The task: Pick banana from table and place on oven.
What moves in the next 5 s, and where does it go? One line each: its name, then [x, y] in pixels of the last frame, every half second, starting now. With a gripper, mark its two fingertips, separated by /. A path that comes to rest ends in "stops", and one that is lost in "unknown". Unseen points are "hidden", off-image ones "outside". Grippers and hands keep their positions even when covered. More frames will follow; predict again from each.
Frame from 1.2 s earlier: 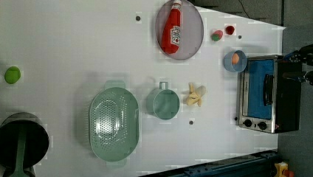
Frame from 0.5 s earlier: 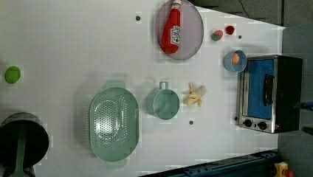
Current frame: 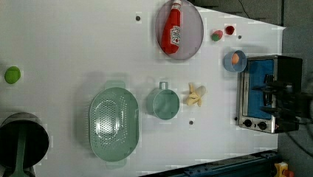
peeled toy banana: [196, 95] [196, 95] [196, 95] [200, 92] [206, 87] [215, 82] [267, 86] [297, 93] [307, 97] [298, 99] [294, 97]
robot gripper: [251, 88]/[260, 109] [209, 94]/[221, 110] [196, 89]/[208, 104] [194, 86]/[204, 99] [199, 84]/[207, 94] [206, 81]/[212, 89] [246, 82]/[253, 91] outside outside [297, 92]/[303, 106] [298, 79]/[304, 94]

